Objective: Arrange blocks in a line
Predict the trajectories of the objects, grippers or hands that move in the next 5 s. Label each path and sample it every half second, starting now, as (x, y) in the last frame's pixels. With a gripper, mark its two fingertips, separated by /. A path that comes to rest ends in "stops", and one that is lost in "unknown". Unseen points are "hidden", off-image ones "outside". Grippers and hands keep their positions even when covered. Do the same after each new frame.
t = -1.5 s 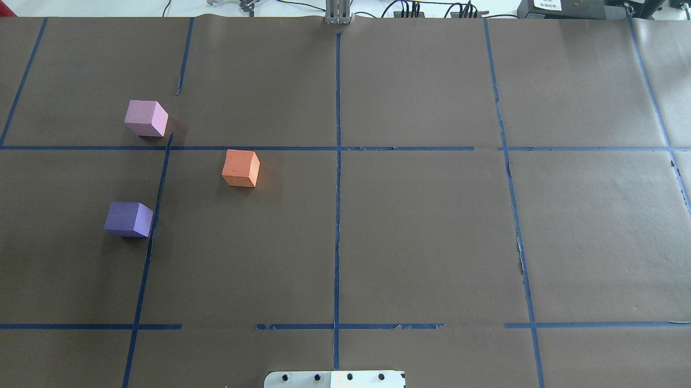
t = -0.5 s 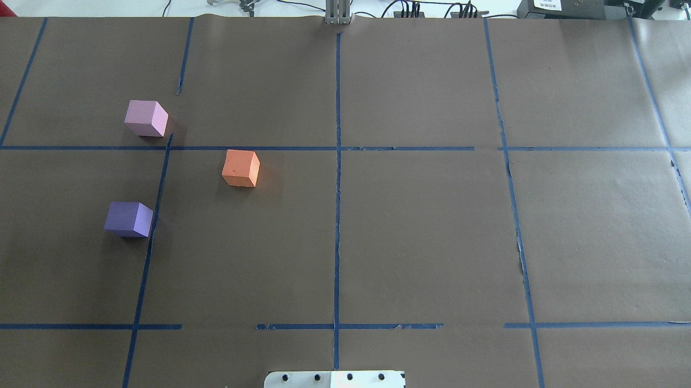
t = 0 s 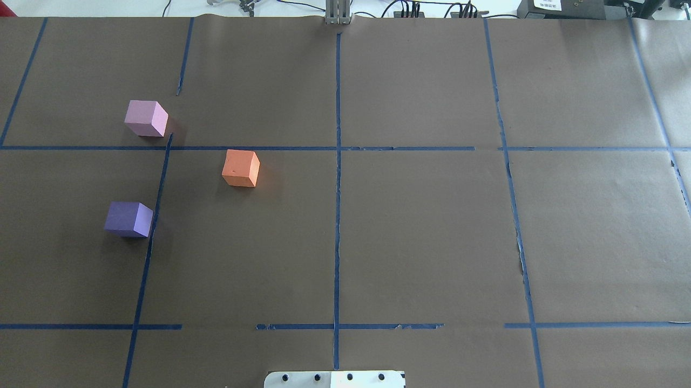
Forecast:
orange block: (241, 168) (241, 168) (241, 168) (241, 168) (241, 168) (241, 168) (241, 168) (241, 168) (241, 169) (242, 169) (215, 151)
robot's left gripper: outside outside/(16, 98) (92, 92)/(133, 97) (150, 112)/(190, 119) (194, 142)/(232, 150) (215, 162)/(253, 167) (216, 163)/(256, 165) (219, 166)/(257, 167) (223, 164)/(258, 165) (231, 166)/(255, 168) (205, 139)/(228, 139)

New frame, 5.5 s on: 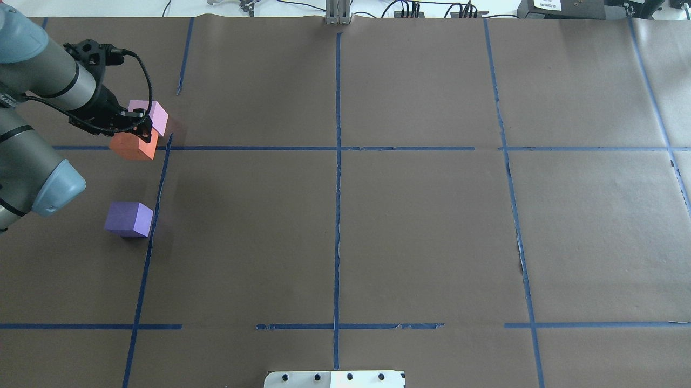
orange block: (134, 140) (123, 152) (127, 156) (138, 163) stops
robot's left gripper: (126, 138)/(149, 138) (113, 150)/(135, 150) (122, 158)/(144, 159) (130, 163)/(151, 163) (131, 166)/(152, 165) (123, 166)/(156, 165) (112, 144)/(152, 143) (91, 123)/(133, 122) outside/(39, 98) outside outside

